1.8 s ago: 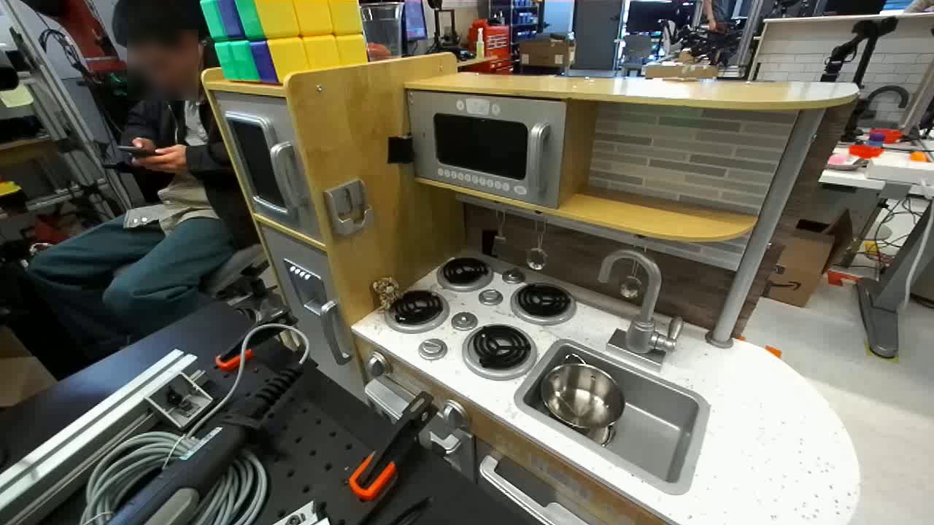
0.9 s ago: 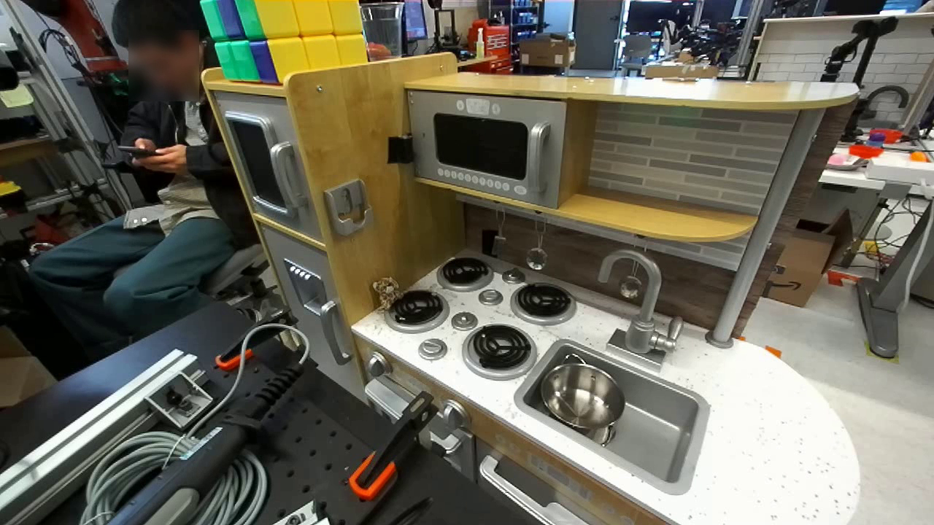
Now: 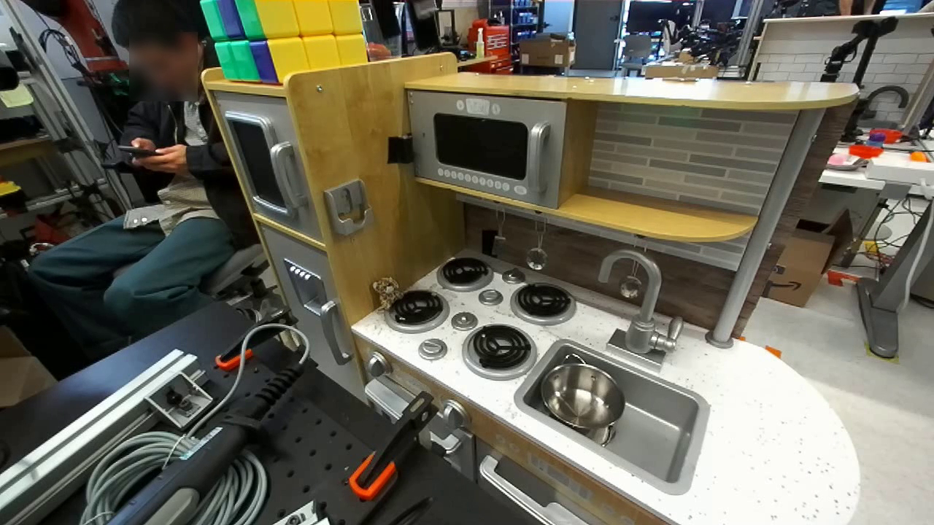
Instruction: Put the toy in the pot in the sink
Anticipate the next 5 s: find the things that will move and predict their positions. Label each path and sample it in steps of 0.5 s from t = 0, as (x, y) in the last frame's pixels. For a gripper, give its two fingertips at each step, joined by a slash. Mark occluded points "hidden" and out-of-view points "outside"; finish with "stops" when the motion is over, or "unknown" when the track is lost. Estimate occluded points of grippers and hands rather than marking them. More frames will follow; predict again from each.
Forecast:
gripper: (436, 60)/(401, 50) (458, 152)/(423, 136) (458, 218)/(422, 203) (458, 240)/(420, 227) (446, 241)/(413, 224) (494, 255)/(460, 229) (490, 254)/(455, 229) (449, 253)/(410, 230) (464, 291)/(424, 266) (463, 297)/(422, 272) (461, 307)/(408, 294)

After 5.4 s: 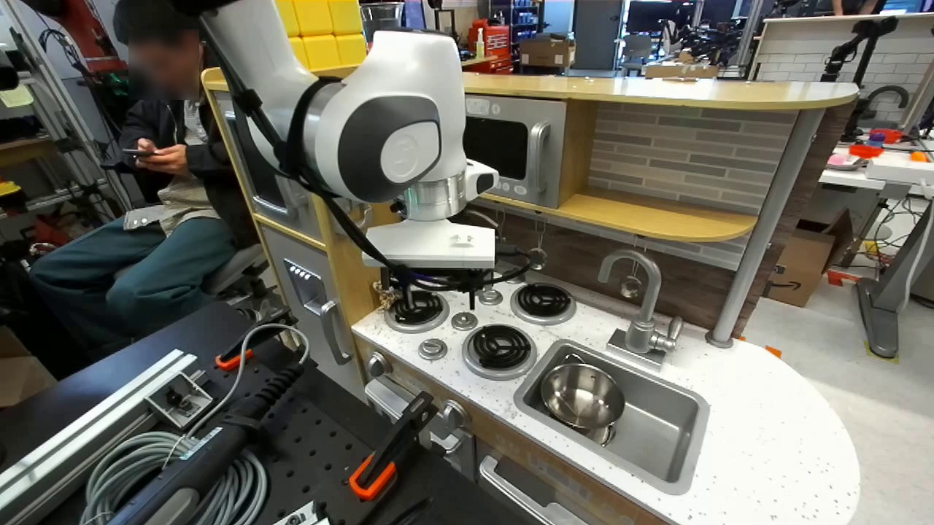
small spotted plush toy: (385, 293) hidden hidden hidden hidden hidden hidden (487, 239) (538, 275) (608, 330) (593, 400)
gripper: (470, 305)/(412, 306) (412, 289)/(360, 286) (422, 293)/(374, 289) (426, 302)/(381, 296) (416, 309)/(372, 302) (395, 308)/(371, 305) (388, 287)/(387, 287) (440, 244)/(439, 244) (516, 255)/(516, 254) (596, 328)/(596, 327) (594, 372)/(583, 361)

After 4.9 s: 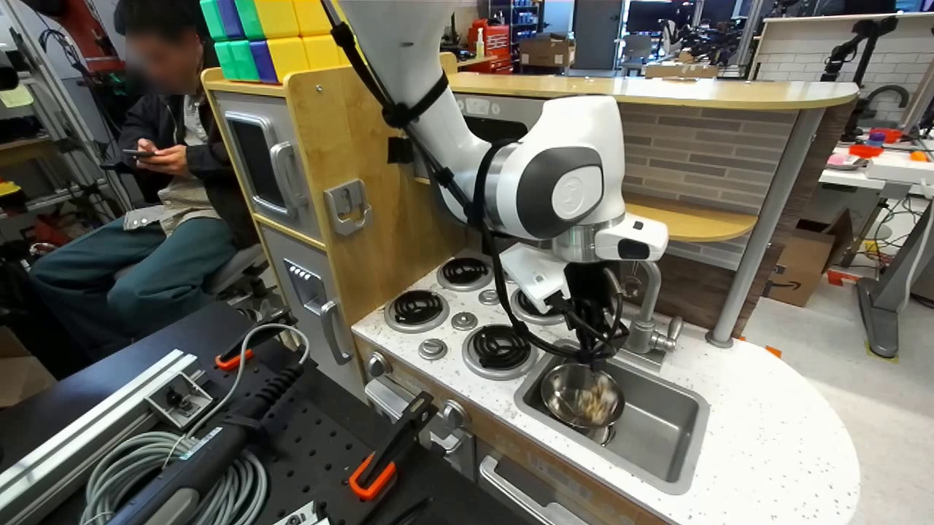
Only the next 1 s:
gripper: (597, 370)/(589, 361) (599, 362)/(572, 336) (581, 325)/(551, 291)

